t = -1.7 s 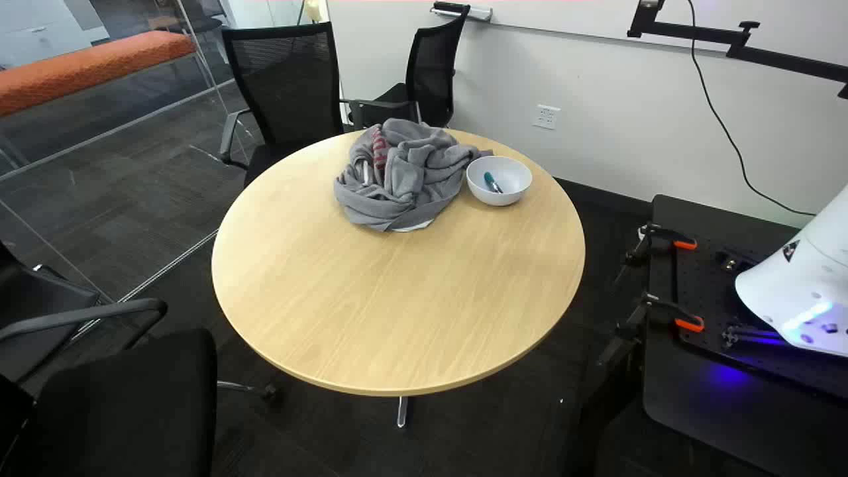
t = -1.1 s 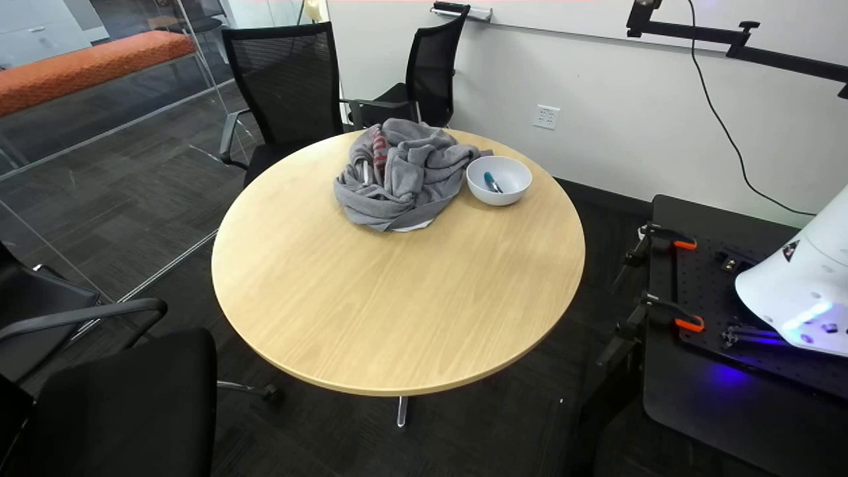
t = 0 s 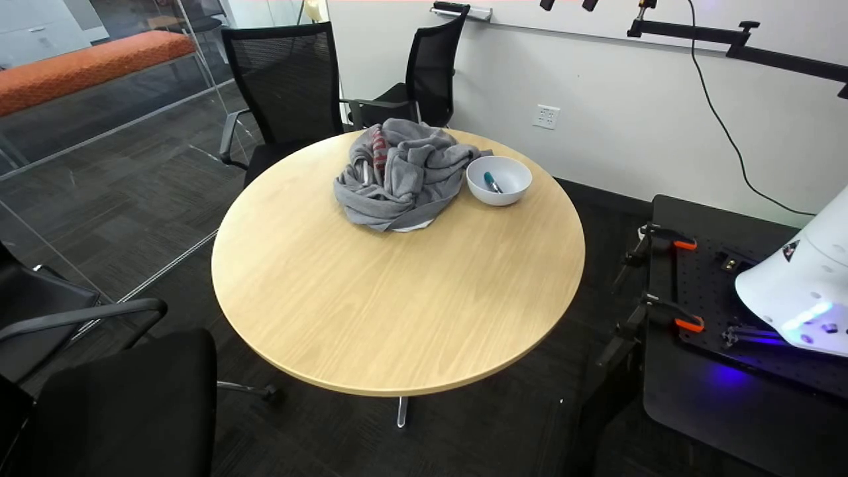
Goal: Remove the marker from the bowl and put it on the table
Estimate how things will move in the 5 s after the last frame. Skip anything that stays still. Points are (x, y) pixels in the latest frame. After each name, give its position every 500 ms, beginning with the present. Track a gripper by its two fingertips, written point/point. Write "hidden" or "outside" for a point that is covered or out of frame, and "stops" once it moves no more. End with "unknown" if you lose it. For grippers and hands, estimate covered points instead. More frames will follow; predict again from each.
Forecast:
gripper: (584, 7)/(546, 7) (556, 53)/(518, 55) (543, 91)/(507, 95) (546, 116)/(511, 121) (545, 118)/(510, 124) (542, 137)/(508, 145) (539, 151)/(506, 159) (531, 160)/(499, 167) (522, 167)/(492, 173) (515, 173)/(485, 179) (508, 179)/(479, 184)

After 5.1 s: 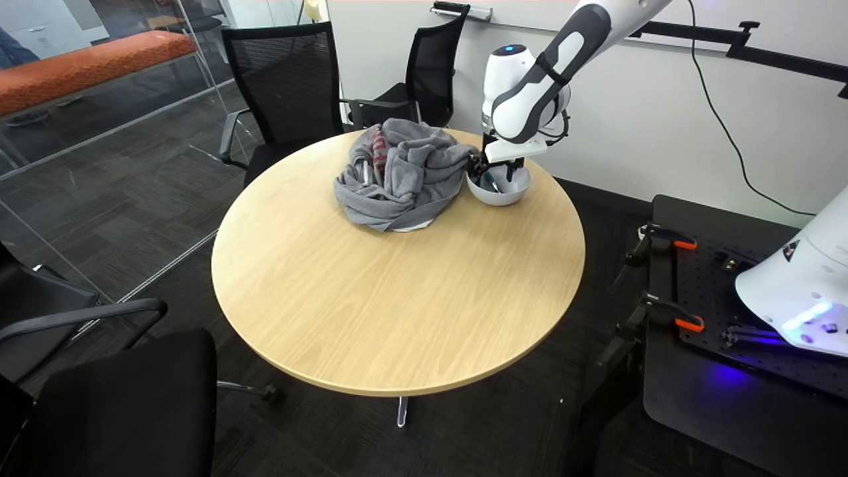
teal-capped marker: (496, 187) (495, 187) (494, 187) (496, 177) (502, 155) (500, 146) (492, 157) (488, 187) (485, 201) (471, 208) (444, 232)
gripper: (508, 179)/(479, 185) (500, 184)/(485, 187) (494, 185)/(489, 186) (494, 174)/(488, 175) (501, 149)/(495, 151) (497, 127)/(491, 131) (481, 154)/(477, 159) (477, 192)/(476, 198) (474, 202)/(475, 208) (458, 210)/(459, 216) (432, 232)/(434, 238)

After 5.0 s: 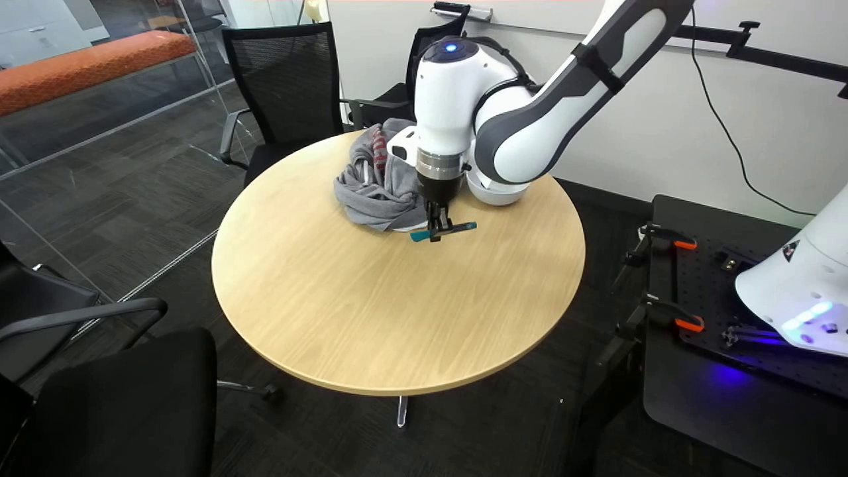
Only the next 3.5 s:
teal-capped marker: (444, 232) (439, 248) (433, 260) (429, 266) (430, 272) (432, 275) stops
gripper: (432, 232)/(434, 238) (427, 250)/(430, 256) (424, 265)/(427, 270) (416, 266)/(421, 274) (400, 249)/(415, 273) (383, 224)/(403, 255) (385, 201)/(405, 236) (392, 191)/(414, 227)

